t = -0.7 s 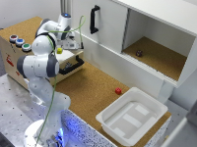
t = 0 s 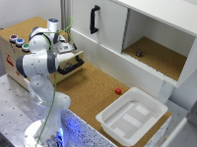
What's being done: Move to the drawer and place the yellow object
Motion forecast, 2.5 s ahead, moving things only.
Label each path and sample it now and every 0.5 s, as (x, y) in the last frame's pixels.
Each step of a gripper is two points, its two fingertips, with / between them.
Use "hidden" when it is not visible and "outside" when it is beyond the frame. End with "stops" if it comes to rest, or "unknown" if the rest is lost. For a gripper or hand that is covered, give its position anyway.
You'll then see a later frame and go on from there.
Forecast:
gripper: (56, 56)/(52, 57) (58, 54)/(49, 56) (61, 49)/(51, 52) (64, 47)/(53, 50) (63, 45)/(52, 49) (47, 35)/(37, 40)

